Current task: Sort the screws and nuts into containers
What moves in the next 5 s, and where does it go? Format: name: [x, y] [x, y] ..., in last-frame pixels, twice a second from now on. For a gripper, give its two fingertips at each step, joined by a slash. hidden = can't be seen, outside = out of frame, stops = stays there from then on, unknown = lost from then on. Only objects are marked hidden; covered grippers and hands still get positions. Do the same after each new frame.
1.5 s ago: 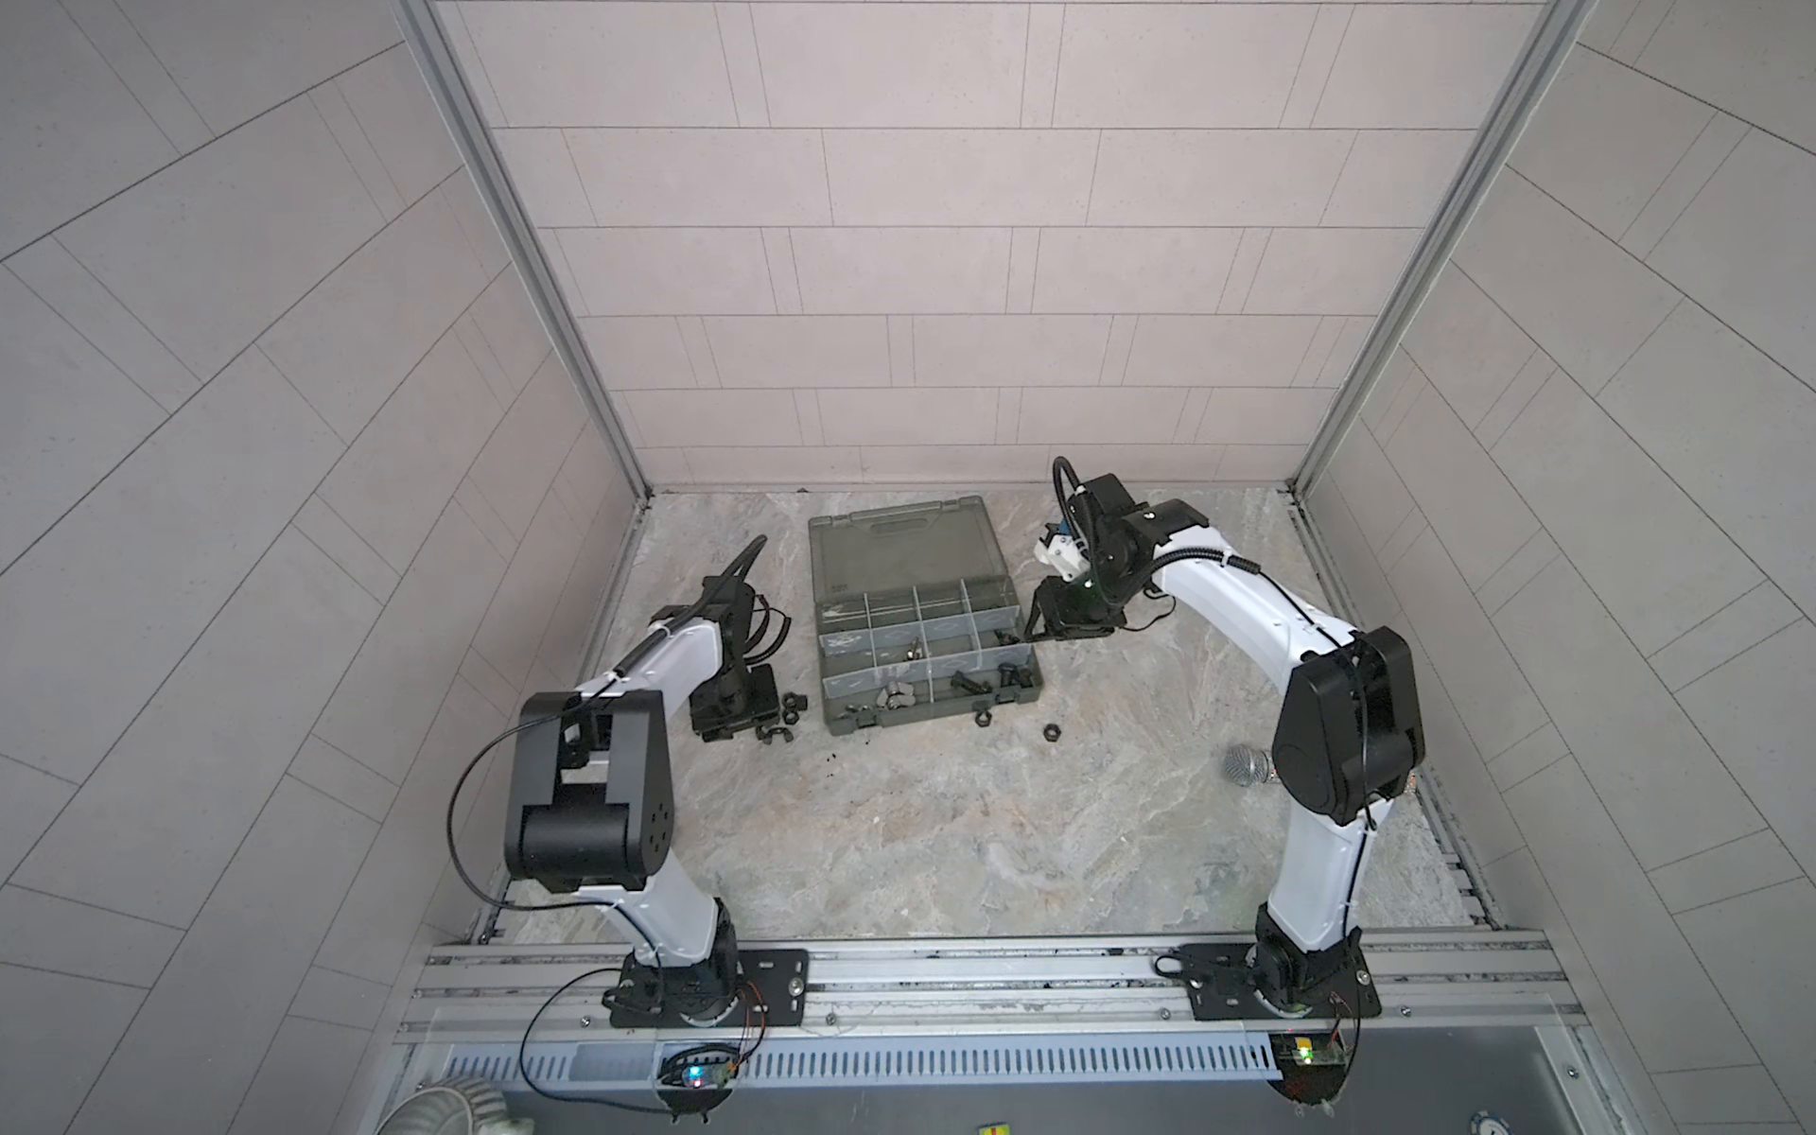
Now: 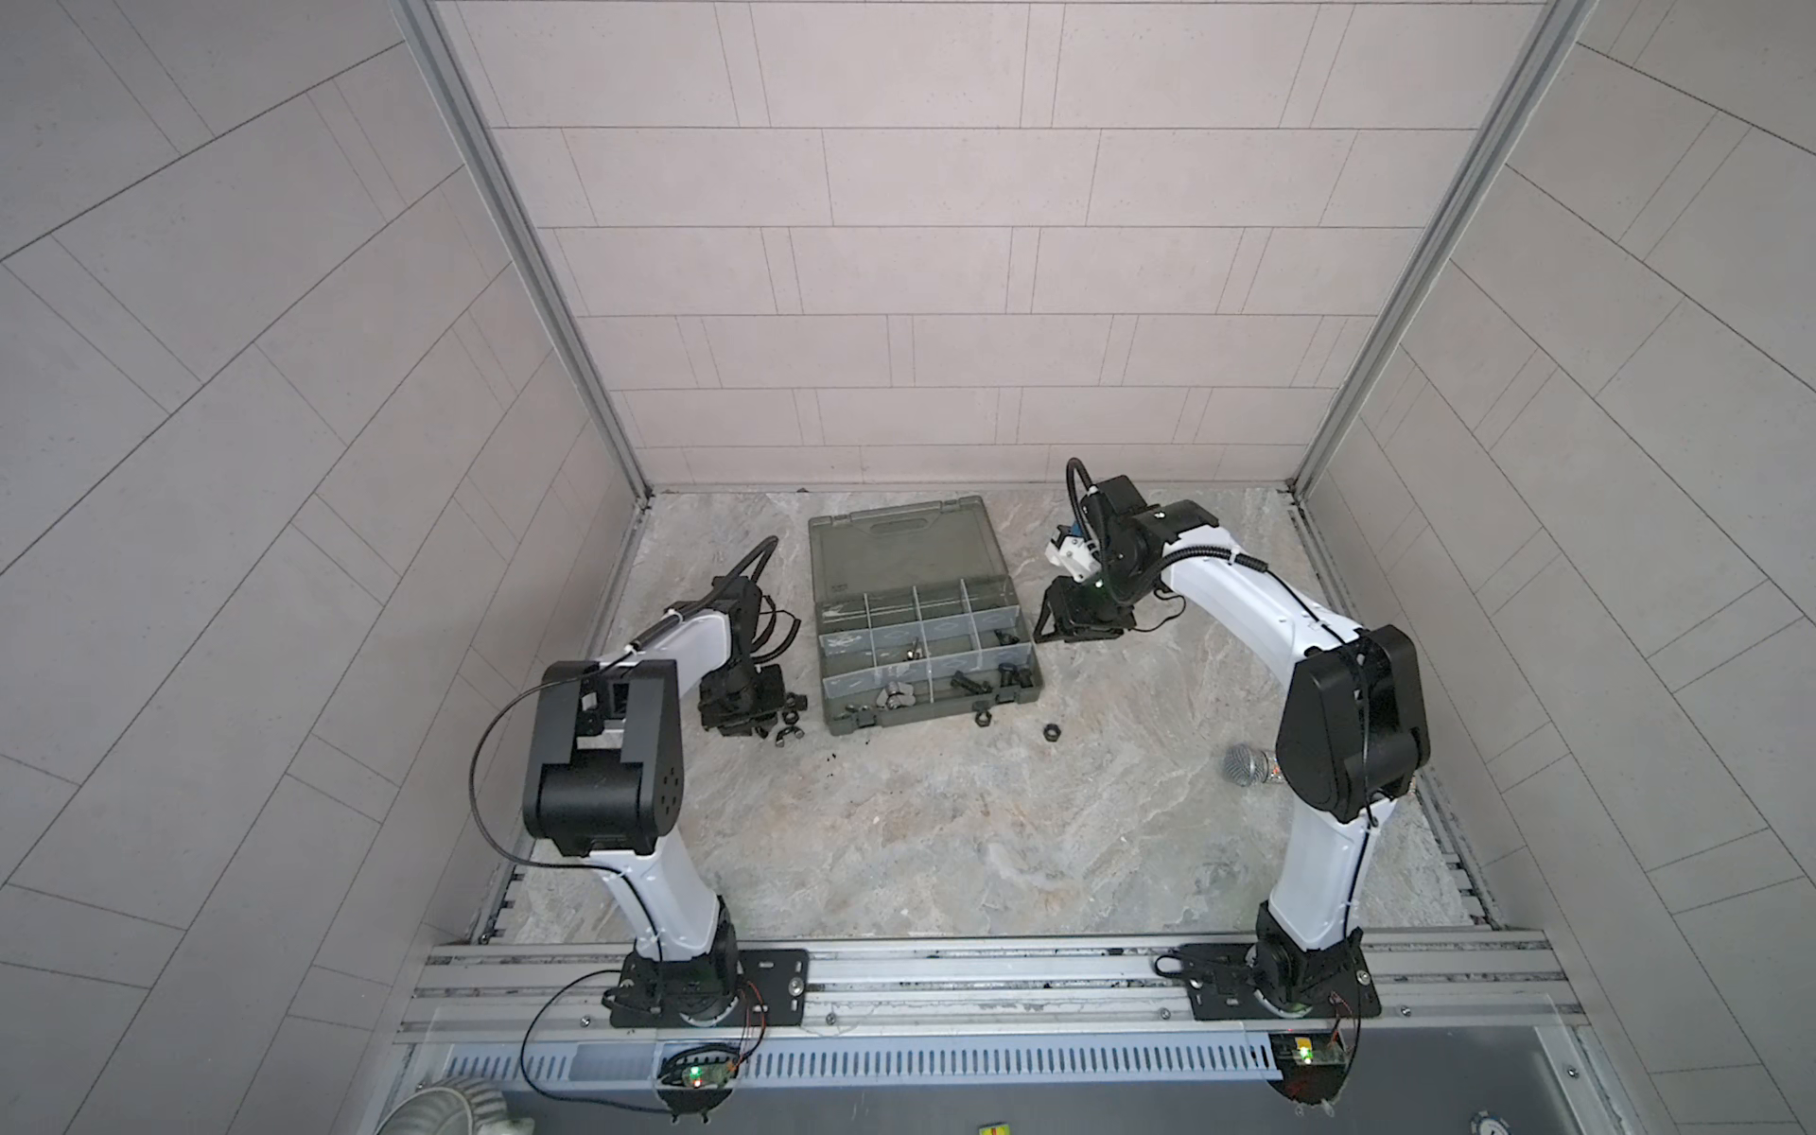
black nut: [763, 732] hidden hidden hidden hidden hidden [1002, 636] hidden hidden hidden hidden
left gripper: [749, 732]/[772, 729] [753, 708]/[773, 705] [758, 684]/[775, 681] [863, 627]/[880, 626] [946, 611]/[963, 611] [980, 623]/[997, 623] [931, 644]/[973, 641] [820, 694]/[864, 681] [759, 738]/[811, 721] stops
right gripper: [1033, 638]/[1061, 641] [1031, 643]/[1061, 644] [1030, 647]/[1061, 647] [1050, 645]/[1086, 645] [1065, 646]/[1104, 649] [1075, 647]/[1116, 651] [1053, 649]/[1095, 652] [989, 654]/[1029, 657] stops

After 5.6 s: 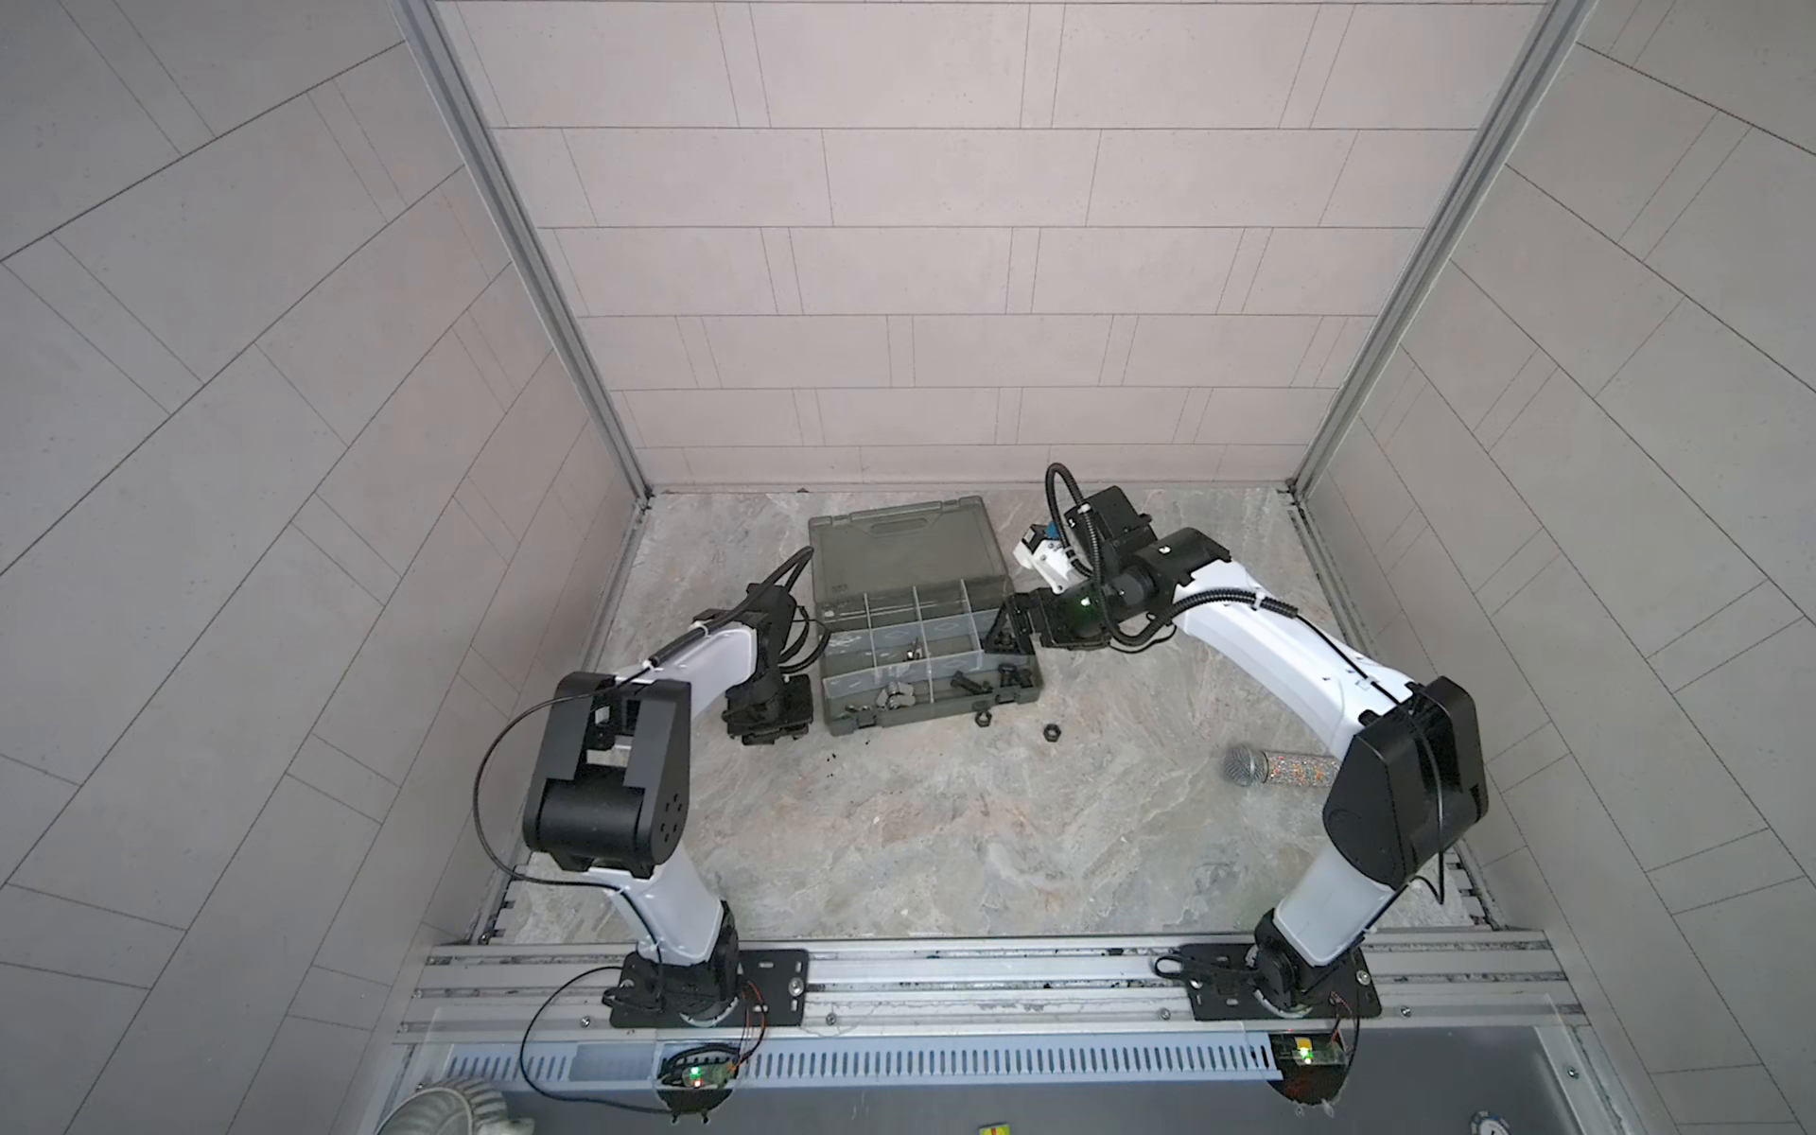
left gripper: [761, 741]/[803, 732] [765, 738]/[801, 732] [772, 729]/[792, 726] [772, 726]/[789, 724] [794, 709]/[812, 707] [894, 636]/[911, 636] [968, 619]/[985, 619] [945, 641]/[962, 641] stops
right gripper: [982, 650]/[1021, 653] [989, 652]/[1029, 655] [993, 647]/[1033, 650] [996, 644]/[1036, 647] [996, 644]/[1036, 647] [1033, 641]/[1078, 647] [1067, 647]/[1112, 655] [1073, 650]/[1118, 658] stops

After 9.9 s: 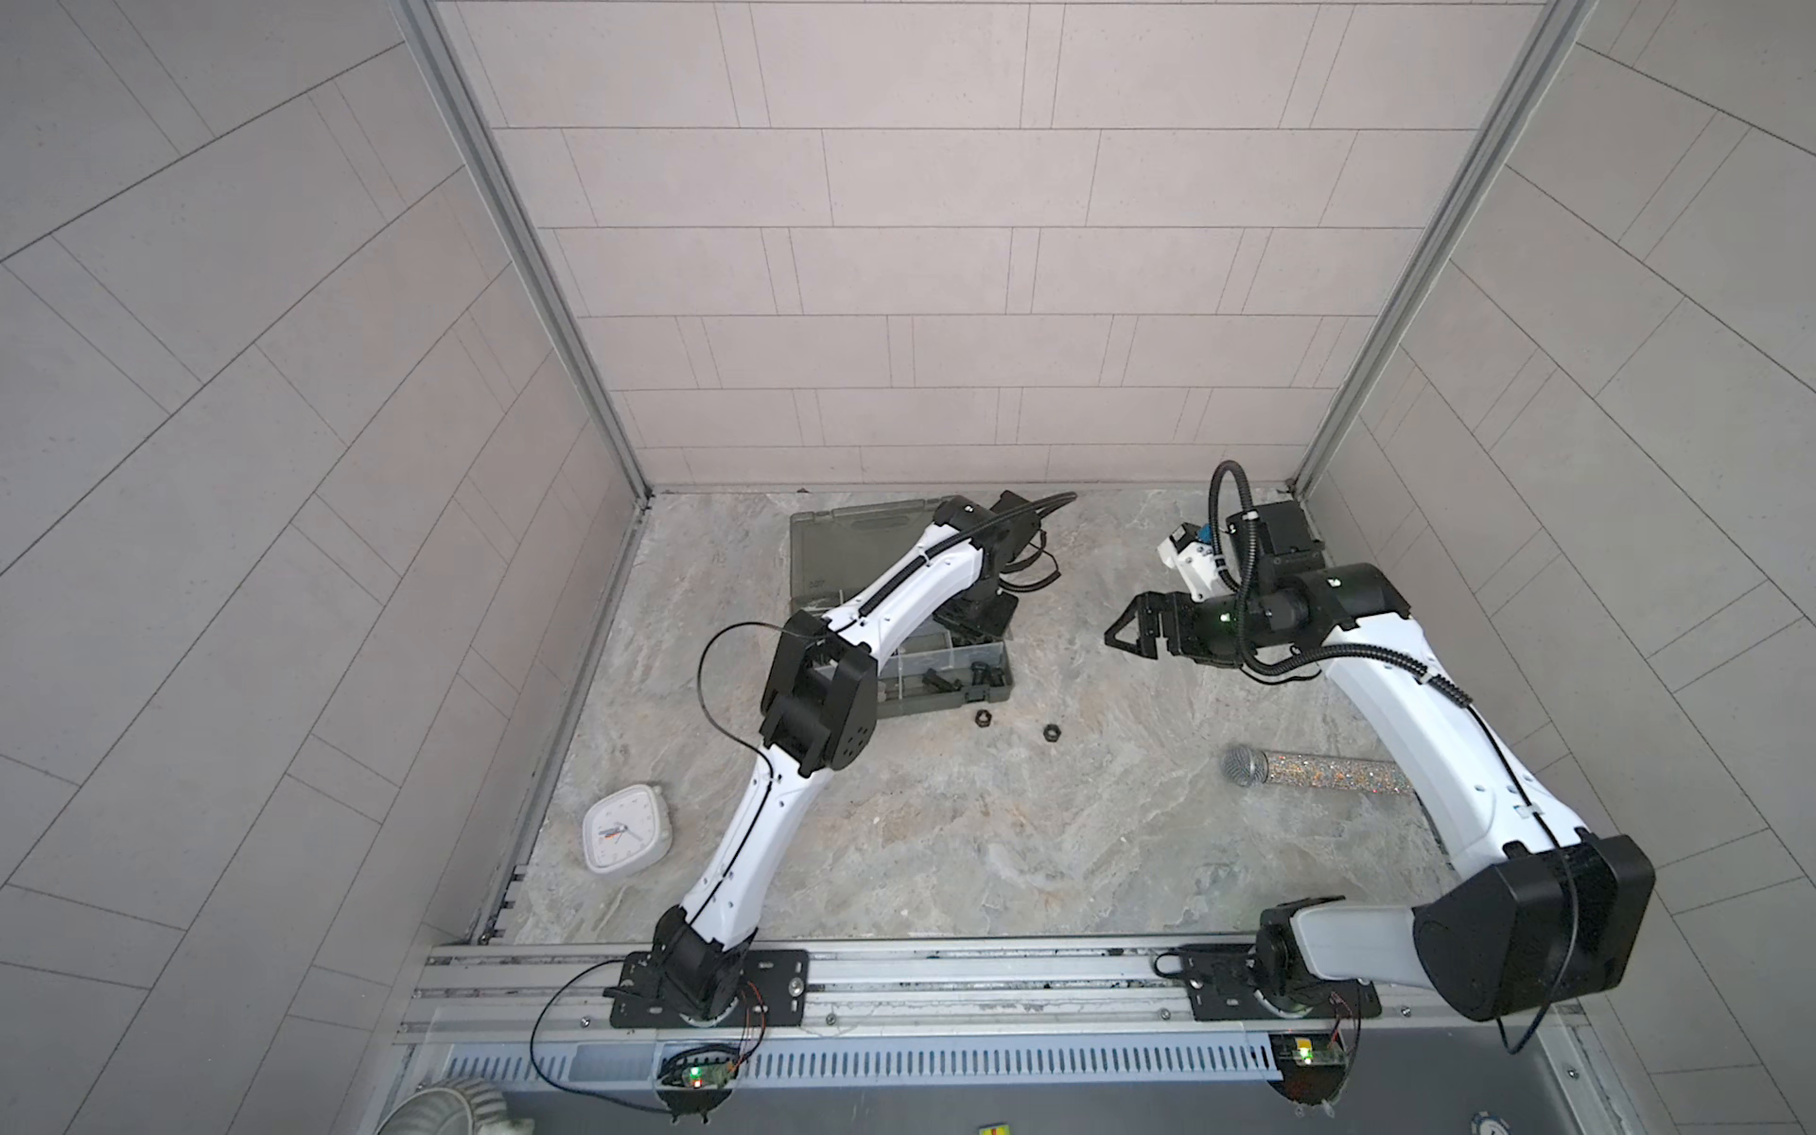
left gripper: [970, 641]/[987, 641] [965, 633]/[996, 636] [866, 576]/[899, 573] [805, 640]/[830, 622] [790, 645]/[813, 625] [778, 650]/[801, 628] [782, 652]/[805, 632] [786, 650]/[809, 630] [789, 638]/[814, 619] [814, 641]/[840, 624] [841, 629]/[870, 614]
right gripper: [1104, 644]/[1152, 658] [1107, 647]/[1155, 661] [1090, 655]/[1126, 667] [1061, 689]/[1086, 691] [1048, 706]/[1072, 709] [1039, 723]/[1061, 726] [1039, 733]/[1061, 736] [1041, 735]/[1058, 738] [1044, 735]/[1058, 738] [1050, 735]/[1064, 738] [1054, 698]/[1068, 701]

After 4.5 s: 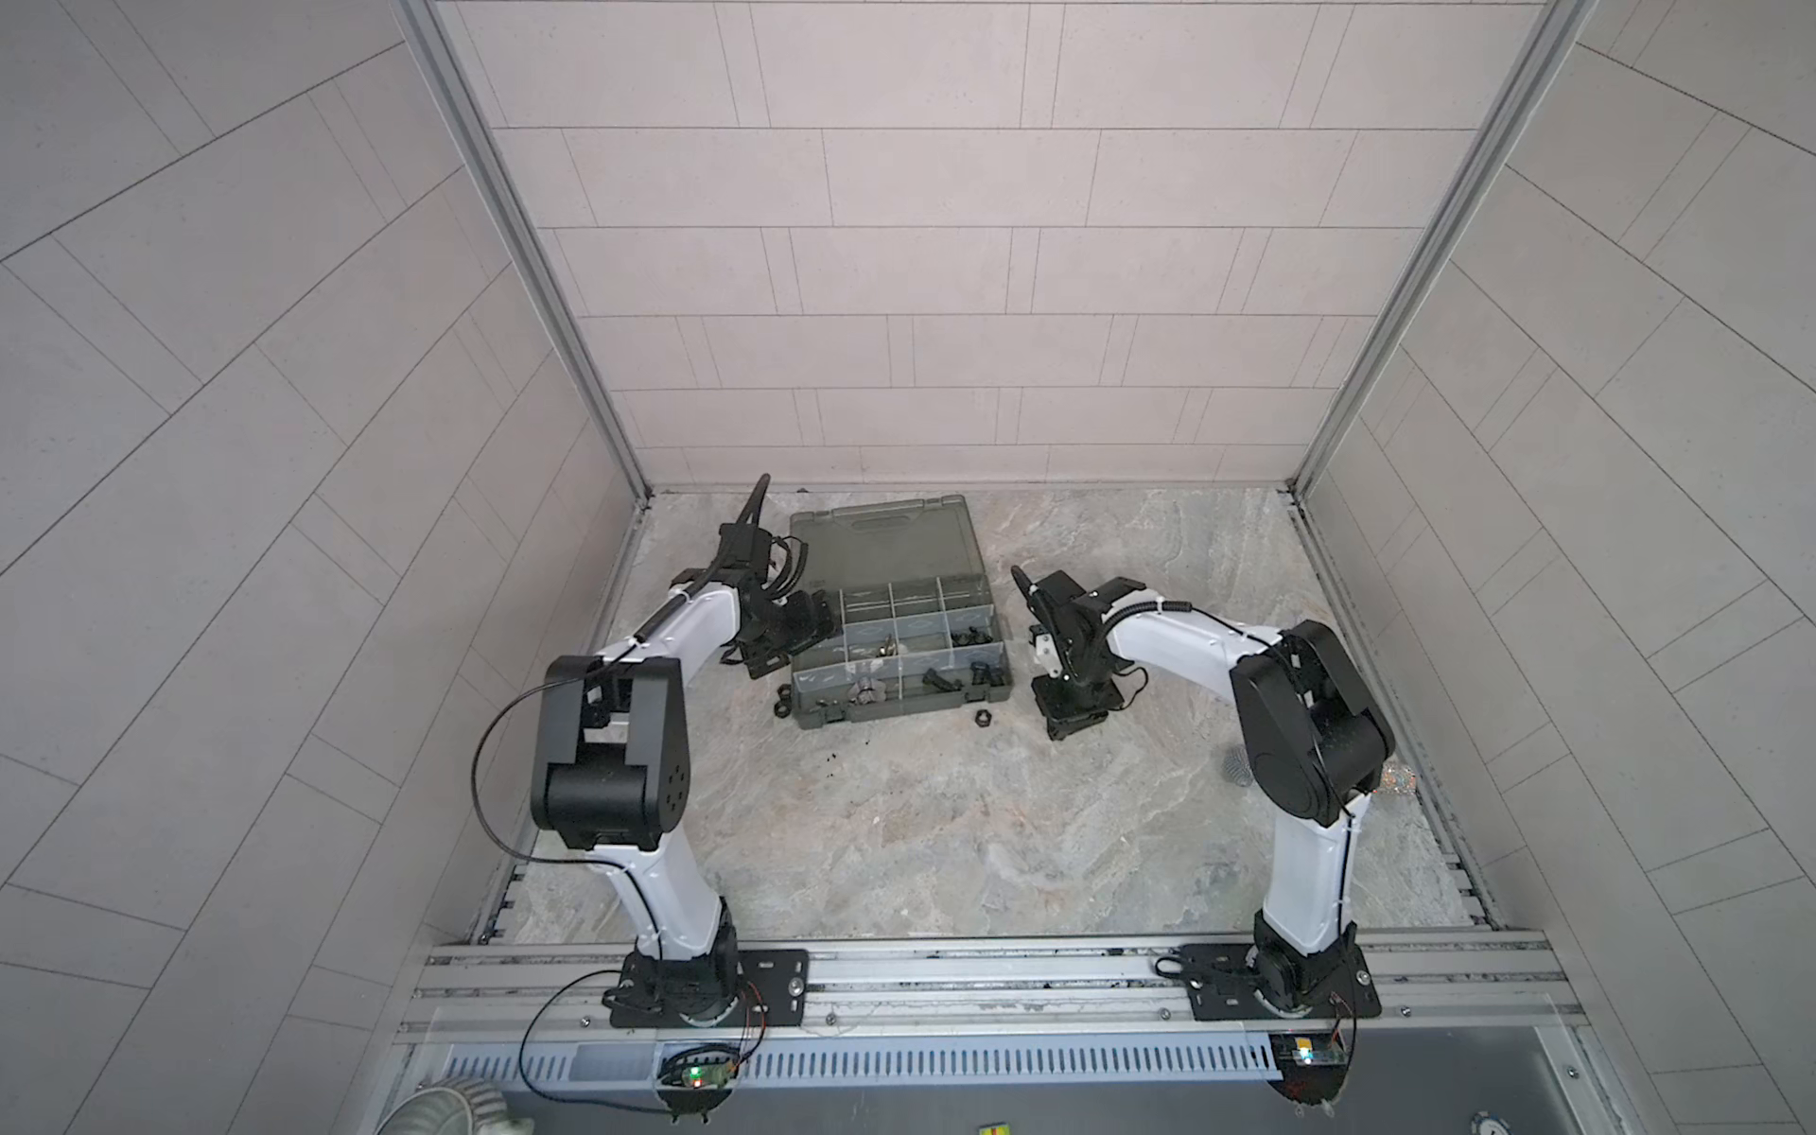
grey compartment box: [894, 610] [921, 606] [948, 602] stops
black nut: [976, 633] [1002, 630] [1027, 627] hidden [1027, 627] [1027, 627] hidden hidden hidden hidden hidden
black wing nut: [962, 638] [989, 634] [1016, 630] hidden [1016, 630] [1016, 630] hidden hidden hidden hidden hidden
black nut: [1056, 732] hidden hidden hidden hidden [1036, 630] hidden hidden hidden hidden hidden
left gripper: [814, 641]/[840, 624] [841, 629]/[870, 614] [868, 616]/[899, 604] [820, 604]/[848, 593] [797, 627]/[826, 616] [794, 636]/[823, 624] [792, 649]/[823, 637] stops
right gripper: [1050, 735]/[1064, 738] [1054, 698]/[1068, 701] [1058, 661]/[1073, 664] [1013, 633]/[1027, 636] [982, 621]/[996, 624] [975, 639]/[1002, 641] [981, 715]/[1003, 726] [978, 737]/[998, 745] [974, 732]/[994, 740] stops

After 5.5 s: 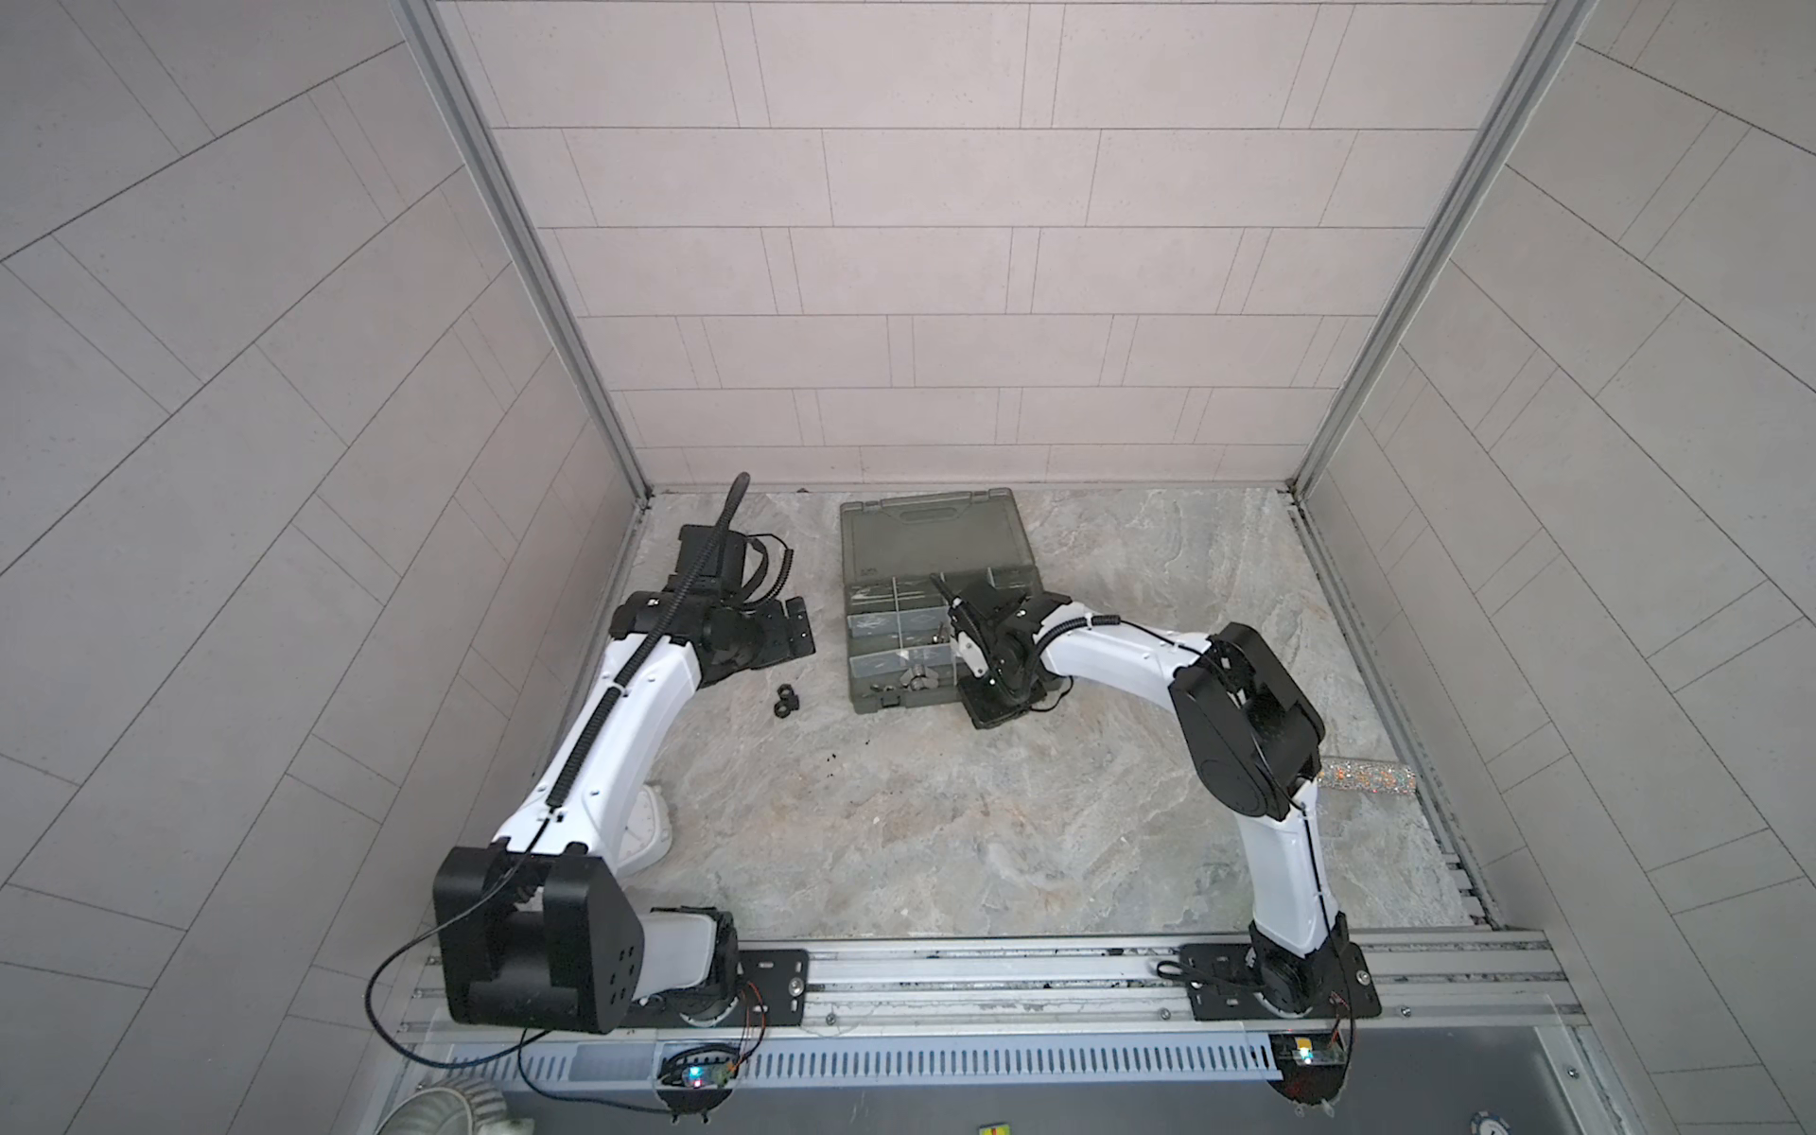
left gripper: [786, 658]/[817, 647] [786, 658]/[817, 647] [793, 656]/[822, 644] [794, 644]/[826, 633] [792, 647]/[820, 636] [789, 655]/[820, 641] [772, 678]/[812, 663] [755, 701]/[803, 684] [761, 699]/[805, 686] stops
right gripper: [973, 721]/[987, 726] [976, 718]/[990, 724] [984, 678]/[998, 684] [990, 610]/[1004, 616] [979, 624]/[993, 627] [970, 616]/[996, 616] [983, 636]/[1013, 638] [996, 655]/[1030, 661] [1007, 647]/[1041, 653] stops

